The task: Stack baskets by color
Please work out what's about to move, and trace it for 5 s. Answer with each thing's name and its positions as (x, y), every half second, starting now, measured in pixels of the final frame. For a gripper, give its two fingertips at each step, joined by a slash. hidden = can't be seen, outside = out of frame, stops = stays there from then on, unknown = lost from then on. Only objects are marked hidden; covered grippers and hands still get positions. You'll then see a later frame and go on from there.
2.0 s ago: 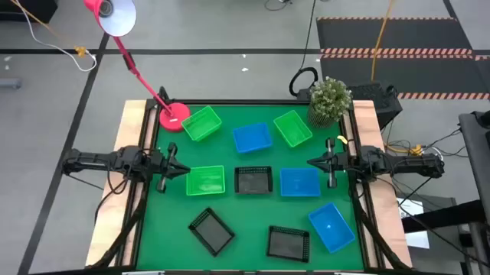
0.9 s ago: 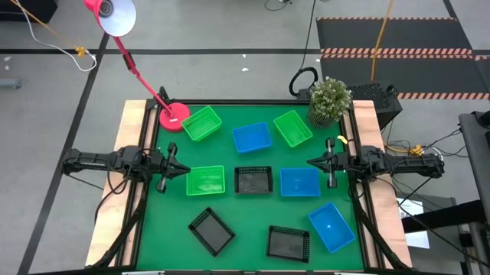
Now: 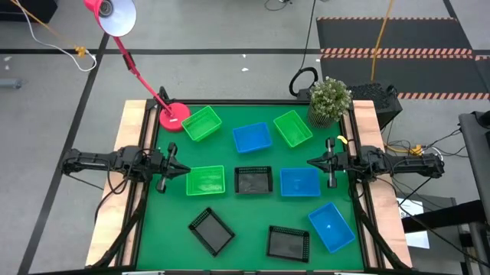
robot's left gripper: (190, 171)/(189, 173) (190, 171)/(189, 173) (190, 171)/(189, 173) (190, 171)/(189, 173) (190, 171)/(189, 173) (190, 171)/(189, 173) (190, 171)/(189, 173) (187, 165)/(187, 166) (175, 150)/(175, 150) (173, 136)/(173, 136) (180, 125)/(180, 125)
robot's right gripper: (307, 162)/(307, 162) (308, 162)/(308, 162) (313, 155)/(313, 155) (317, 140)/(317, 140) (315, 125)/(315, 125) (304, 122)/(304, 122) stops

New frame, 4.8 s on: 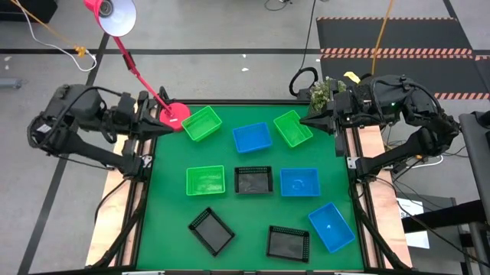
robot's left gripper: (176, 130)/(176, 130) (190, 127)/(190, 127) (198, 124)/(198, 124) (199, 121)/(199, 121) (200, 120)/(200, 120) (206, 122)/(206, 122) (215, 129)/(215, 130) (225, 133)/(225, 134) stops
robot's right gripper: (301, 122)/(301, 122) (301, 122)/(301, 122) (301, 122)/(301, 122) (301, 122)/(301, 122) (301, 126)/(301, 126) (293, 139)/(293, 139) (295, 151)/(295, 151) (298, 159)/(299, 157) (301, 166)/(301, 162) (301, 168)/(301, 161) (307, 172)/(306, 166)

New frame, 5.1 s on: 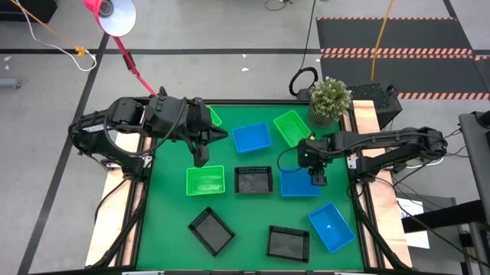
blue plastic basket: (299, 182) (299, 182) (298, 181) (292, 174) (286, 167) (284, 150) (281, 129) (277, 110) (275, 99) (270, 97) (256, 94)
robot's left gripper: (228, 133)/(228, 135) (228, 130)/(228, 132) (228, 127)/(228, 129) (228, 127)/(228, 129) (229, 130)/(229, 132) (235, 152)/(235, 153) (240, 159)/(240, 159) (240, 158)/(240, 159) (242, 154)/(242, 155) (235, 150)/(235, 150) (231, 143)/(231, 143)
robot's right gripper: (307, 173)/(306, 166) (306, 172)/(306, 166) (305, 169)/(305, 169) (300, 163)/(300, 162) (295, 155)/(295, 154) (297, 138)/(297, 138) (297, 119)/(297, 118) (293, 101)/(294, 100) (294, 94)/(294, 93) (291, 93)/(292, 93) (272, 89)/(272, 89)

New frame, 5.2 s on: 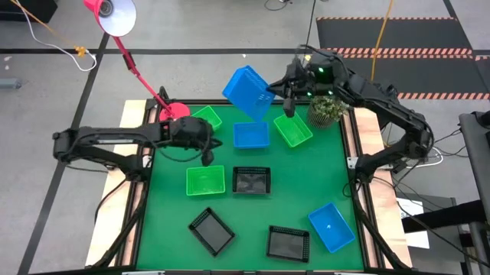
blue plastic basket: (250, 92) (251, 105) (252, 117) (251, 126) (251, 131) (251, 134) stops
robot's left gripper: (222, 144)/(222, 144) (212, 154)/(213, 155) (213, 157)/(213, 157) (212, 156)/(213, 156) (211, 156)/(212, 157) (211, 156)/(211, 156) (211, 154)/(211, 154) (211, 154)/(211, 154) (211, 154)/(211, 154) (211, 159)/(211, 160) (211, 160)/(211, 161)
robot's right gripper: (268, 87)/(268, 86) (262, 93)/(262, 93) (262, 107)/(262, 107) (261, 117)/(261, 116) (260, 120)/(260, 120) (261, 126)/(261, 126) (260, 125)/(260, 125) (262, 125)/(262, 120) (263, 123)/(265, 118) (276, 134)/(279, 129) (307, 169)/(311, 165)

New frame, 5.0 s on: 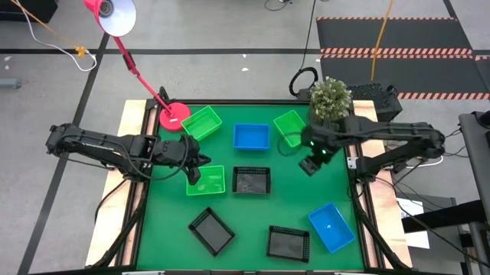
blue plastic basket: (332, 227) (332, 227) (332, 227) (331, 228) (324, 228) (322, 225) (311, 205) (289, 185) (267, 172) (257, 166) (254, 153)
robot's left gripper: (211, 160)/(211, 161) (211, 160)/(211, 161) (211, 158)/(211, 159) (211, 158)/(211, 159) (211, 158)/(211, 159) (211, 158)/(212, 159) (216, 152)/(217, 153) (231, 144)/(234, 154) (246, 150)/(251, 163) (245, 145)/(249, 155) (246, 142)/(246, 143)
robot's right gripper: (307, 169)/(311, 165) (327, 201)/(332, 197) (331, 212)/(339, 207) (332, 214)/(335, 211) (327, 211)/(327, 211) (327, 208)/(327, 208) (320, 189)/(320, 189) (296, 168)/(296, 168) (274, 154)/(274, 154) (266, 150)/(266, 150) (255, 140)/(257, 138)

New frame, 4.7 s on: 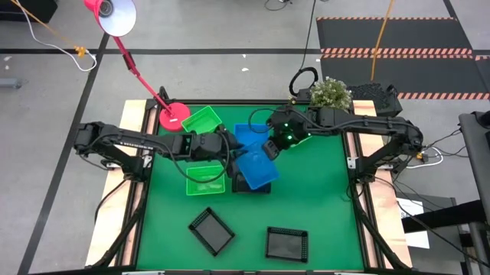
blue plastic basket: (255, 163) (253, 146) (242, 122) (232, 102) (233, 100) (244, 113) (252, 124) (252, 128) (252, 131) (251, 134) (248, 134)
robot's left gripper: (247, 147)/(248, 151) (243, 132)/(243, 133) (230, 114)/(230, 114) (215, 102)/(215, 102) (218, 104)/(218, 104) (228, 116)/(228, 116) (237, 124)/(237, 124) (237, 127)/(237, 127) (237, 130)/(237, 130) (235, 133)/(236, 133) (231, 134)/(231, 134)
robot's right gripper: (263, 148)/(263, 148) (257, 122)/(262, 121) (272, 97)/(281, 96) (279, 104)/(288, 99) (291, 103)/(298, 94) (300, 106)/(307, 97) (308, 109)/(315, 99) stops

